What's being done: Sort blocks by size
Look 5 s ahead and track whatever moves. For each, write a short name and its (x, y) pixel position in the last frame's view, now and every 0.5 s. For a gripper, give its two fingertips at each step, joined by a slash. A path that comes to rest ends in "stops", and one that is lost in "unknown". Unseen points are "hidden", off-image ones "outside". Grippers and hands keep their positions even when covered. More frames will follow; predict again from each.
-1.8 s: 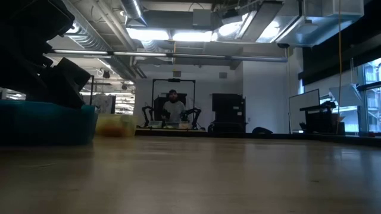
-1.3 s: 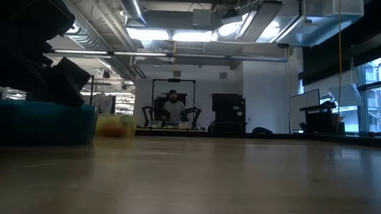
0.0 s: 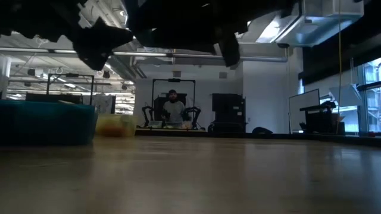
robot's left gripper: (129, 35)/outside (150, 23)/outside (146, 12)/(139, 0) (42, 6)/outside outside outside outside (15, 17)/outside (28, 20)/outside (31, 20)/outside (47, 16)/outside
robot's right gripper: (131, 29)/(143, 43) (124, 20)/(136, 33) (117, 12)/(136, 35) outside/(130, 35) outside/(131, 36) outside/(131, 36) (269, 61)/(270, 87) outside outside outside outside

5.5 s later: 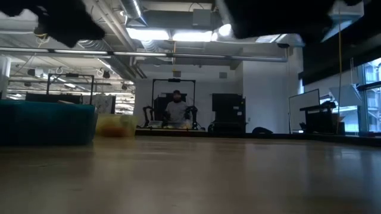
robot's left gripper: (98, 33)/(67, 4) (155, 14)/outside (168, 4)/outside outside outside outside outside (67, 13)/outside (93, 31)/(82, 26) (90, 33)/(90, 33) (104, 58)/(104, 58)
robot's right gripper: (234, 27)/(236, 40) (149, 21)/(159, 34) (136, 18)/(146, 31) outside/(146, 34) outside/(149, 44) outside/(148, 44) outside/(158, 32) (174, 20)/(179, 36) (229, 44)/(228, 48) (268, 34)/(267, 38) (273, 32)/(271, 36)

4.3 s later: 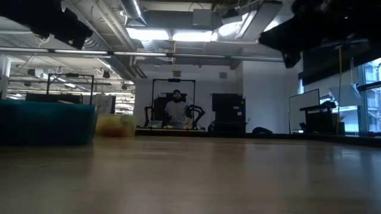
robot's left gripper: (91, 34)/(89, 32) (103, 54)/(103, 54) (102, 54)/(102, 54) (98, 57)/(98, 57) (100, 57)/(100, 57) stops
robot's right gripper: (257, 39)/(256, 43) (272, 32)/(270, 36) (280, 31)/(278, 35) (303, 42)/(300, 45) (310, 51)/(307, 54) (310, 53)/(306, 56) (310, 54)/(306, 56) (310, 54)/(307, 57) (310, 53)/(306, 56) (313, 51)/(309, 54) (310, 53)/(307, 56)

